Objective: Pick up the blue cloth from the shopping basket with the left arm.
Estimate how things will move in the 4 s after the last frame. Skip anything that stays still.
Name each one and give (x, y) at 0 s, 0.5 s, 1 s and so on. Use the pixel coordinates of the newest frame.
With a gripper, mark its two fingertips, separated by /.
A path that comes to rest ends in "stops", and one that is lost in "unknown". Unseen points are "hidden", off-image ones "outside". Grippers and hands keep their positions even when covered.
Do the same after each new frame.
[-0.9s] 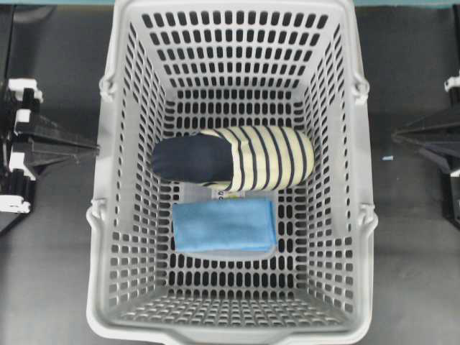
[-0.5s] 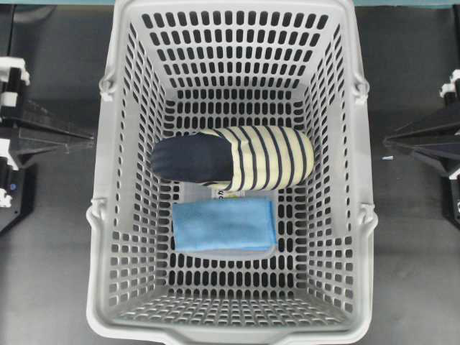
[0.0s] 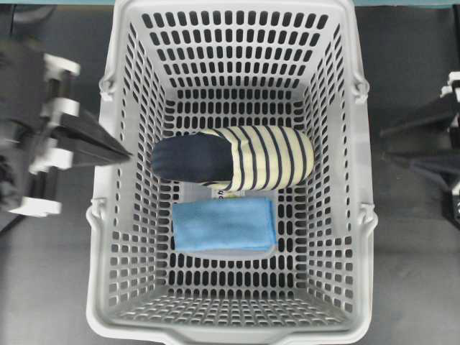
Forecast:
blue cloth: (224, 226) (224, 226) (224, 226) (224, 226) (227, 224) (235, 210) (244, 192) (246, 188) (245, 187)
robot's left gripper: (148, 150)/(147, 156) (226, 166)/(218, 227) (249, 199)/(245, 254) (247, 208)/(244, 258) (240, 224)/(239, 241) (258, 220)/(258, 234) (259, 180)/(259, 197) stops
robot's right gripper: (404, 156)/(400, 118) (405, 164)/(399, 106) (404, 162)/(400, 104) (404, 162)/(399, 105) (404, 162)/(400, 105) (404, 163)/(399, 105) (405, 162)/(400, 104) (406, 161)/(401, 104) (408, 159)/(402, 101)

